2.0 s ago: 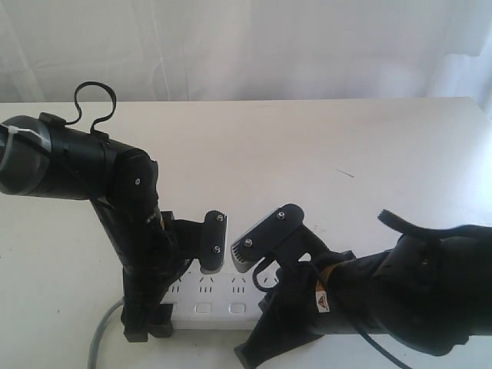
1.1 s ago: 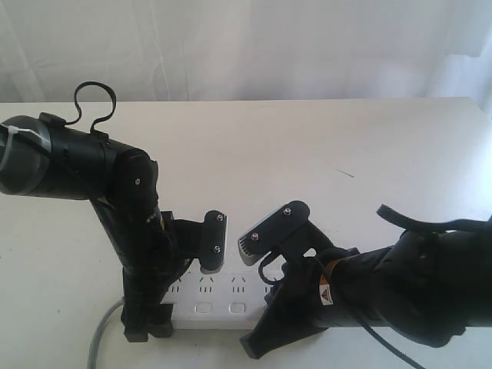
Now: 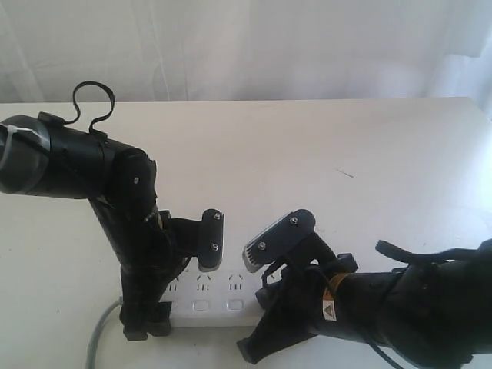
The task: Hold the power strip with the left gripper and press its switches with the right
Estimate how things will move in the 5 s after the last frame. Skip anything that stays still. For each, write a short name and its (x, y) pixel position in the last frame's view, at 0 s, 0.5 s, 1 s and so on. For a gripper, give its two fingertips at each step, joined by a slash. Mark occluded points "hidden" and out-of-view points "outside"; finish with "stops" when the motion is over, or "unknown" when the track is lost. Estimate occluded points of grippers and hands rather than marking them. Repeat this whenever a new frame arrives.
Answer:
robot's left gripper: (198, 224)/(198, 280) (198, 224)/(198, 279) (198, 224)/(197, 280) (198, 225)/(196, 281) (199, 225)/(196, 281) (199, 225)/(196, 281) (199, 225)/(196, 281) (199, 225)/(196, 281) (183, 169)/(185, 240) outside/(160, 89) outside
robot's right gripper: (267, 310)/(267, 310) (275, 297)/(275, 296) (278, 251)/(278, 251) (299, 277)/(299, 277) (296, 300)/(296, 300) (297, 305)/(297, 305) (303, 315)/(303, 315) (280, 209)/(280, 209) (305, 109)/(305, 109) outside outside

